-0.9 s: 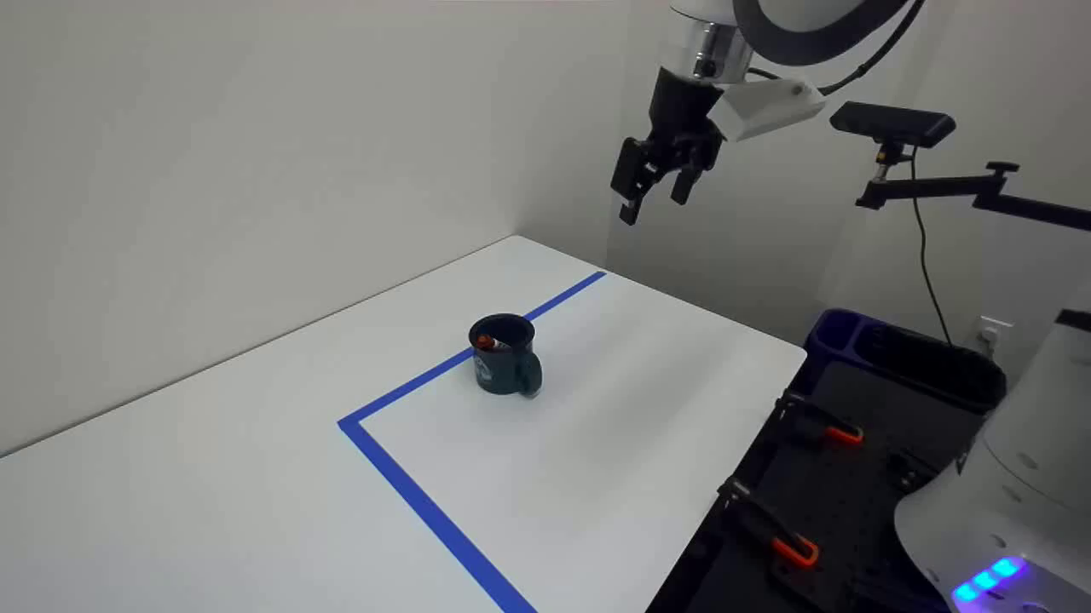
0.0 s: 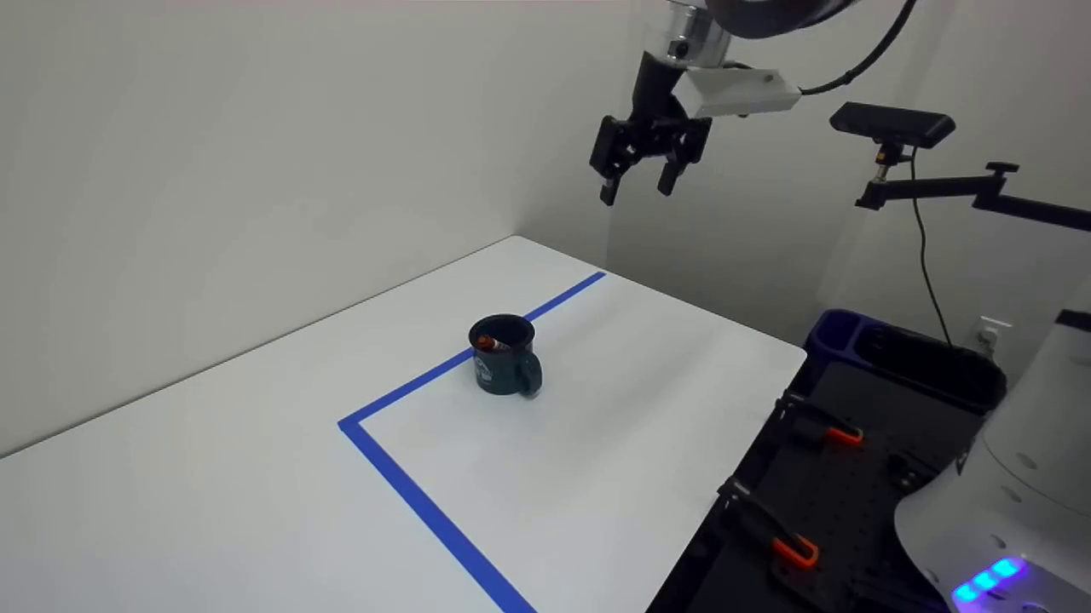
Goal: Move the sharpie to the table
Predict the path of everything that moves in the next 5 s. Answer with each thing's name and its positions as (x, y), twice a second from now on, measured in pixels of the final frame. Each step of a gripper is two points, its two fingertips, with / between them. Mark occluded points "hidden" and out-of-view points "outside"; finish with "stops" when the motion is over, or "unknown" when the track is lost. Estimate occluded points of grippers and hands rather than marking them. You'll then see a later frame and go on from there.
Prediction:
gripper: (660, 191)/(608, 200) (612, 211)/(555, 209) (570, 254)/(511, 247) (541, 291)/(483, 283) (536, 310)/(480, 300) (533, 325)/(487, 316) (512, 324)/(497, 321) (512, 329)/(488, 324) (509, 337)/(487, 333) (507, 344)/(485, 340) (501, 345)/(491, 343)

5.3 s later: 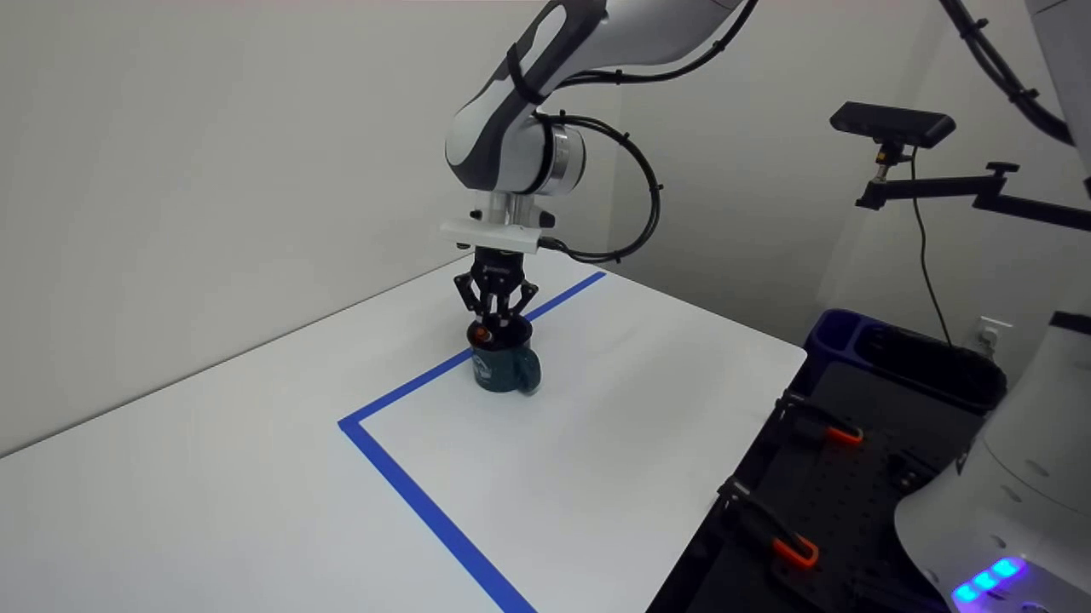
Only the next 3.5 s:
red-capped sharpie marker: (491, 341) (481, 305) (513, 289) (558, 292) (569, 319) (562, 339) stops
gripper: (497, 338)/(486, 336) (487, 304)/(476, 302) (511, 286)/(501, 284) (571, 283)/(563, 281) (579, 326)/(572, 325) (570, 333)/(561, 331) (573, 323)/(543, 316) unknown

